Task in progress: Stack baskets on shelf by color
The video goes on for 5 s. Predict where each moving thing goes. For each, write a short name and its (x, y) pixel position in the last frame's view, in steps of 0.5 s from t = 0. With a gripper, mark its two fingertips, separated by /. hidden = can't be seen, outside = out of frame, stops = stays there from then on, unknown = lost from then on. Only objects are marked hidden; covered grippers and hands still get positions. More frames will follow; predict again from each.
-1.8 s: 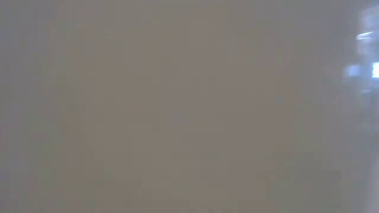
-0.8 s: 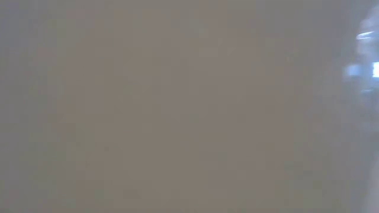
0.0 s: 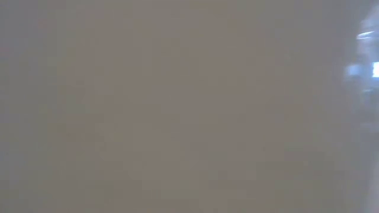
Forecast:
robot's left gripper: (246, 32)/(246, 32) (238, 39)/(239, 38) (236, 30)/(239, 29) (236, 27)/(241, 26) (194, 31)/(197, 30) (168, 49)/(170, 48) (137, 60)/(140, 61) (137, 70)/(140, 71) (120, 50)/(123, 49) (122, 17)/(124, 12) (120, 20)/(121, 14)
robot's right gripper: (288, 40)/(288, 40) (286, 35)/(286, 35) (286, 36)/(286, 36) (281, 35)/(281, 35) (284, 44)/(284, 44) (270, 42)/(270, 42) (249, 56)/(249, 56) (240, 49)/(240, 49) outside/(223, 2) outside outside

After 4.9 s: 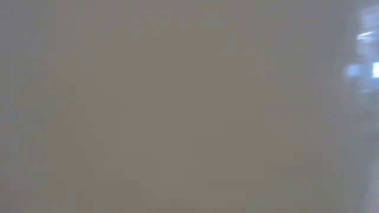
white plastic basket: (181, 106) (188, 106) (218, 109) (247, 112) (277, 115) (276, 116) (275, 116) (273, 105) (245, 35) (220, 17) (221, 38)
robot's left gripper: (119, 18)/(120, 12) (125, 24)/(127, 20) (125, 26)/(128, 22) (125, 27)/(128, 23) (125, 27)/(128, 23) (128, 23)/(130, 19) (127, 25)/(129, 21) (127, 25)/(129, 21) (127, 26)/(130, 22) (128, 30)/(131, 27) (127, 33)/(130, 31)
robot's right gripper: outside outside outside outside (283, 38)/(276, 43) (217, 11)/(221, 31) (195, 72)/(204, 83) (219, 92)/(220, 93) outside outside (212, 22)/(212, 22)

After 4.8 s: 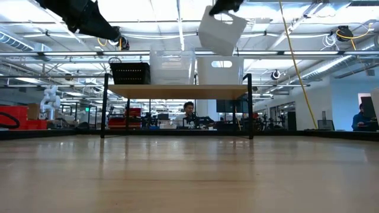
white plastic basket: (221, 31) (221, 49) (221, 58) (221, 66) stops
robot's left gripper: (127, 32)/(131, 29) (126, 36)/(129, 34) (126, 36)/(129, 34) (126, 36)/(129, 34) (133, 36)/(137, 33) (200, 20)/(200, 11) (316, 18)/(326, 7) outside outside outside outside
robot's right gripper: (213, 10)/(213, 10) (212, 32)/(212, 32) (214, 39)/(214, 40) (221, 30)/(222, 32) outside (260, 11)/(259, 15) outside (285, 16)/(285, 19) (290, 17)/(289, 21) (288, 10)/(288, 15) (287, 10)/(287, 15)

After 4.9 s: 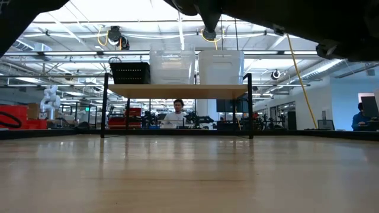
white plastic basket: (378, 104) (374, 110) (351, 109) (346, 108) (345, 107) (345, 106) (349, 94) (360, 88) (369, 112) (371, 117) (371, 117)
robot's left gripper: outside outside outside outside outside outside outside (355, 41)/(357, 41) (370, 29)/outside outside outside
robot's right gripper: (287, 9)/(287, 14) (287, 10)/(287, 15) (288, 11)/(287, 16) (288, 11)/(288, 16) (288, 11)/(287, 16) (288, 9)/(287, 14) (288, 10)/(287, 15) (288, 10)/(287, 15) (287, 8)/(287, 13) outside outside

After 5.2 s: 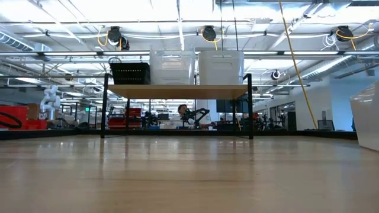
white plastic basket: (371, 117) (372, 116) (377, 111) (325, 87) (273, 63) (221, 39) (221, 36) (220, 48) (221, 56) stops
robot's left gripper: outside outside outside outside (147, 14)/(148, 10) (135, 36)/(136, 33) (131, 42)/(132, 39) (131, 41)/(133, 38) (131, 38)/(132, 35) (130, 6)/outside (110, 20)/(108, 15)
robot's right gripper: outside outside outside outside (262, 8)/(262, 8) (239, 45)/(239, 45) (240, 38)/(240, 38) (240, 44)/(238, 44) (239, 25)/(238, 27) outside (272, 8)/(271, 9)

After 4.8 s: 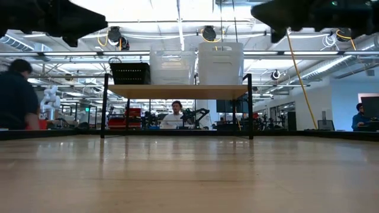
robot's left gripper: (123, 14)/(121, 9) (101, 39)/(99, 35) (99, 52)/(97, 49) (100, 53)/(98, 50) stops
robot's right gripper: (252, 4)/(251, 6) (285, 22)/(285, 22) (285, 44)/(285, 44) (290, 46)/(290, 46) stops

